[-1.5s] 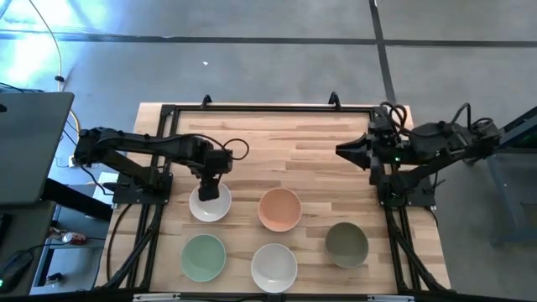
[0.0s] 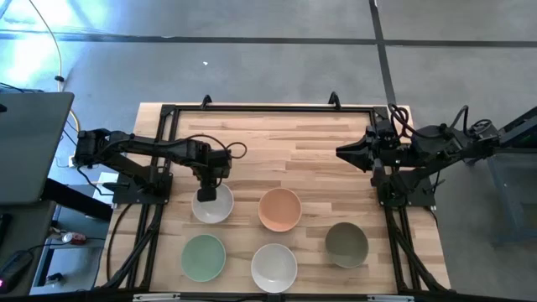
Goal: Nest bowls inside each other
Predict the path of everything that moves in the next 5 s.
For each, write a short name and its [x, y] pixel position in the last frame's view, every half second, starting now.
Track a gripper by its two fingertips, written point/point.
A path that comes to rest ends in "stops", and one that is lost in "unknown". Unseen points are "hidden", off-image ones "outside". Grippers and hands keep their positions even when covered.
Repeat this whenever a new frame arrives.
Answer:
white bowl: [212, 203] [226, 200] [239, 197] [253, 194] [263, 196] [274, 199] [282, 202] [282, 205] [282, 207] [282, 212] [282, 212]
robot's left gripper: [214, 184]/[214, 184] [216, 179]/[216, 179] [232, 171]/[232, 171] [251, 173]/[251, 173] [264, 175]/[264, 175] [273, 182]/[273, 182] [274, 183]/[274, 183] [272, 189]/[272, 189] [276, 186]/[276, 186] [275, 190]/[275, 191] [279, 182]/[281, 189]
robot's right gripper: [336, 153]/[336, 150] [336, 154]/[336, 151] [337, 155]/[337, 152] [339, 158]/[339, 154] [348, 155]/[348, 151] [353, 153]/[353, 149] [353, 153]/[353, 149] [353, 154]/[353, 150] [353, 154]/[353, 150] [353, 155]/[353, 152] [354, 159]/[354, 156]

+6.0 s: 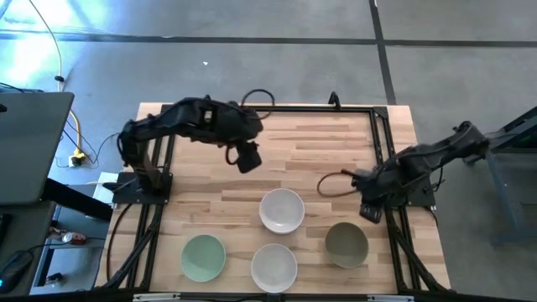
robot's left gripper: [253, 134]/[258, 146] [249, 135]/[253, 147] [248, 139]/[253, 150] [247, 139]/[252, 150] [247, 137]/[252, 149] [247, 137]/[251, 149] [247, 138]/[251, 150] [247, 138]/[251, 150] [247, 138]/[251, 150] [247, 138]/[251, 150] [242, 137]/[246, 150]
robot's right gripper: [362, 207]/[363, 204] [358, 223]/[358, 219] [352, 229]/[352, 225] [346, 229]/[347, 226] [344, 224]/[345, 220] [344, 224]/[344, 220] [348, 226]/[348, 222] [346, 226]/[347, 222] [346, 227]/[346, 227] [348, 228]/[348, 228] [340, 219]/[340, 219]

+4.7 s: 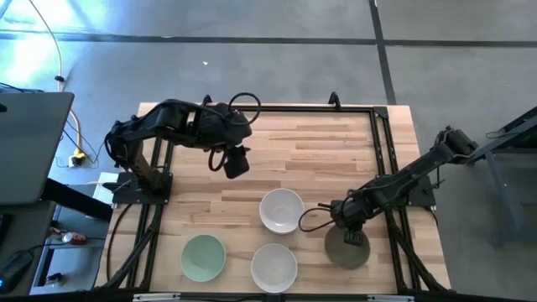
olive gray bowl: [347, 246] [337, 232] [320, 211] [303, 204] [293, 206] [284, 207] [280, 209] stops
robot's left gripper: [245, 137]/[249, 149] [240, 136]/[243, 148] [232, 129]/[236, 142] [228, 125]/[232, 138] [214, 123]/[218, 136] [199, 127]/[203, 138] stops
robot's right gripper: [346, 227]/[346, 227] [338, 212]/[338, 212] [327, 189]/[327, 189] [309, 183]/[309, 183] [294, 184]/[294, 184] [289, 189]/[289, 189] [288, 191]/[288, 191] [287, 193]/[287, 193] [287, 193]/[287, 193] [285, 196]/[287, 191] [286, 195]/[290, 184]

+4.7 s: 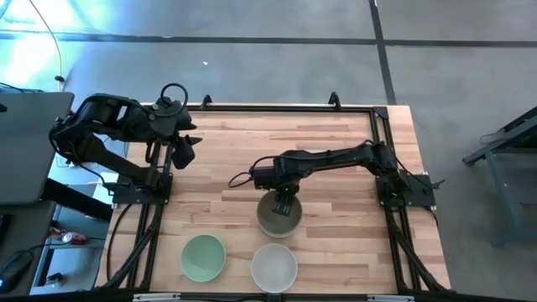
mint green bowl: [203, 258] [203, 258] [203, 258] [203, 258] [203, 258] [203, 258] [203, 258] [203, 258] [202, 257] [208, 248] [224, 227]
robot's left gripper: [197, 128]/[202, 139] [198, 148]/[201, 159] [196, 194]/[197, 205] [203, 211]/[203, 223] [208, 221]/[206, 233] [206, 224]/[205, 235] [207, 226]/[205, 237] [208, 230]/[206, 240] [206, 235]/[206, 235] [209, 229]/[209, 229] [227, 202]/[227, 202]
robot's right gripper: [285, 200]/[288, 190] [287, 190]/[290, 180] [293, 174]/[296, 163] [303, 175]/[303, 162] [312, 177]/[310, 162] [339, 156]/[340, 140] [364, 135]/[367, 120] stops

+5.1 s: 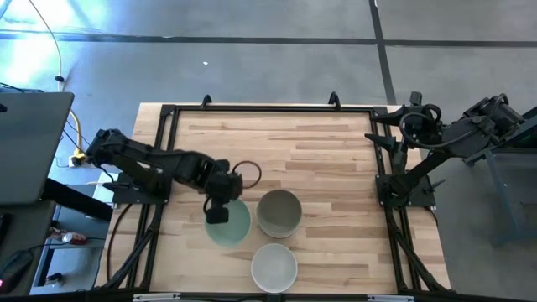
mint green bowl: [228, 222] [242, 206] [261, 211] [272, 208] [277, 209] [279, 214] [279, 208] [279, 210] [279, 212] stops
robot's left gripper: [230, 198]/[230, 198] [238, 185]/[238, 185] [258, 190]/[258, 190] [273, 184]/[273, 184] [275, 185]/[275, 185] [277, 193]/[277, 193] [276, 186]/[276, 186] [276, 187]/[276, 187] [275, 190]/[275, 190] [277, 190]/[278, 195] [276, 180]/[278, 190]
robot's right gripper: [365, 135]/[369, 120] [365, 135]/[369, 120] [366, 135]/[370, 121] [367, 136]/[372, 122] [371, 131]/[376, 117] [372, 130]/[377, 116] stops

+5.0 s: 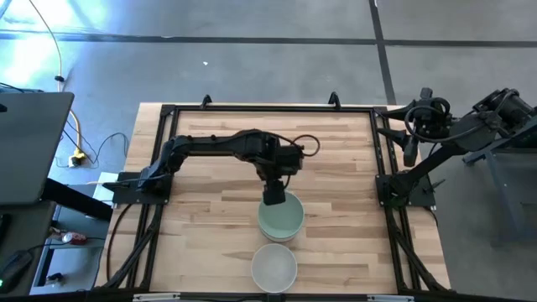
robot's left gripper: [276, 180]/[278, 190] [262, 167]/[263, 178] [246, 139]/[249, 151] [237, 132]/[239, 144] [216, 117]/[219, 131] [215, 122]/[217, 135] [215, 121]/[217, 135] [215, 121]/[217, 135] [214, 116]/[217, 130] [214, 112]/[217, 125] [214, 112]/[217, 125]
robot's right gripper: [376, 129]/[380, 116] [359, 175]/[360, 161] [335, 216]/[338, 204] [299, 248]/[307, 239] [290, 268]/[300, 261] [291, 272]/[301, 267] [291, 276]/[300, 273] [290, 277]/[298, 274] [291, 280]/[299, 276] [288, 283]/[297, 280] [288, 277]/[297, 275]

